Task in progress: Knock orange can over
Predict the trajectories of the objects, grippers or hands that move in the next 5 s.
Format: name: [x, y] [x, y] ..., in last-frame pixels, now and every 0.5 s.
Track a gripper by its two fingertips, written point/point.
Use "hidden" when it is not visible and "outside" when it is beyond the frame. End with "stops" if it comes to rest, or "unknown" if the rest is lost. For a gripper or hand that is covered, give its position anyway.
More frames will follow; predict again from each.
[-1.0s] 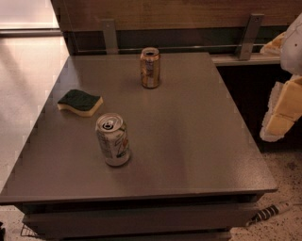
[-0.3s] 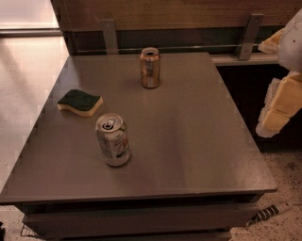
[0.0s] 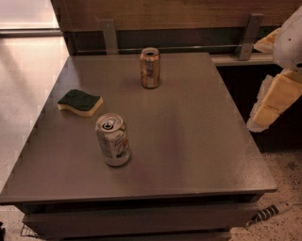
robot gripper: [253, 127]/[256, 46] [212, 107]/[230, 46] [180, 85]/[206, 32] [172, 76]/[199, 28] [165, 67]/[193, 25] [157, 61]/[185, 26] [149, 68]/[176, 38] [141, 76]/[166, 50] [135, 78]/[155, 57] [137, 74]/[146, 62] [138, 72]/[143, 64]

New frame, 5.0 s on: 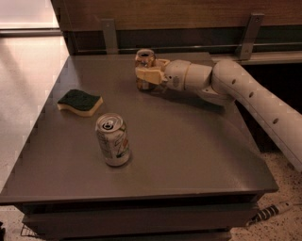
orange can: [145, 70] [146, 67] [148, 60] [154, 54] [156, 57] [157, 63] [155, 71] [148, 79] [145, 83] stops
robot gripper: [138, 72]/[143, 64] [138, 69]/[143, 61] [140, 62]/[144, 53] [145, 59]/[148, 50] [147, 63]/[150, 54] [147, 70]/[150, 61] [147, 78]/[150, 69] [140, 87]/[144, 77] [137, 91]/[141, 81] stops

